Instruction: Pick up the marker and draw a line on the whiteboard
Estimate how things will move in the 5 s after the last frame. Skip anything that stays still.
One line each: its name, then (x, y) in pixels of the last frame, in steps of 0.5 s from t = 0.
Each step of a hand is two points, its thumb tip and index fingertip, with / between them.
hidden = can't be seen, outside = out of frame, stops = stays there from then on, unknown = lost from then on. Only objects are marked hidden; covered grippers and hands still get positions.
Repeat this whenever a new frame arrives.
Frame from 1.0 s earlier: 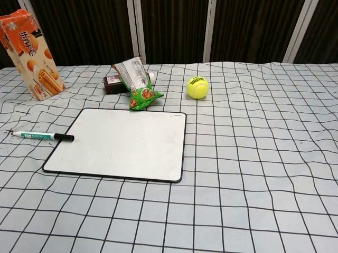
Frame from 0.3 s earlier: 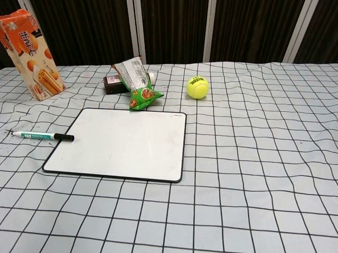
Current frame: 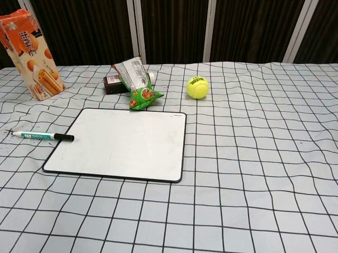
green and white marker with black cap: (43, 136) (43, 136) (43, 136) (43, 136) (43, 136) (48, 131) (83, 112) (125, 113) (144, 115) (146, 112) (145, 106)
five-fingered robot hand: outside (0, 125)/(10, 103) (34, 134)/(44, 119) (42, 138)/(51, 125) (50, 141)/(56, 130) (56, 136)/(58, 127) (86, 117)/(87, 105) (128, 117)/(127, 105) (148, 120)/(146, 107) (150, 116)/(148, 104) (149, 110)/(146, 98)

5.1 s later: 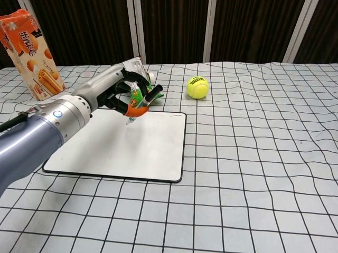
green and white marker with black cap: (144, 105) (151, 114) (154, 125) (153, 126) (142, 100) (146, 112) (151, 115) (147, 117) (114, 112) (92, 78) (57, 75)
five-fingered robot hand: (148, 109)/(146, 97) (155, 117)/(152, 105) (158, 129)/(156, 116) (156, 131)/(154, 118) (145, 104)/(143, 92) (149, 115)/(148, 104) (154, 120)/(152, 108) (152, 121)/(149, 110) (119, 116)/(117, 107) (95, 82)/(93, 71) (62, 79)/(61, 67)

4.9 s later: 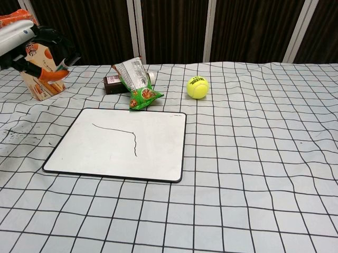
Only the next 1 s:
green and white marker with black cap: (63, 69) (30, 101) (54, 142)
five-fingered robot hand: (69, 72)/(67, 60) (37, 106)/(39, 96) (22, 138)/(38, 112)

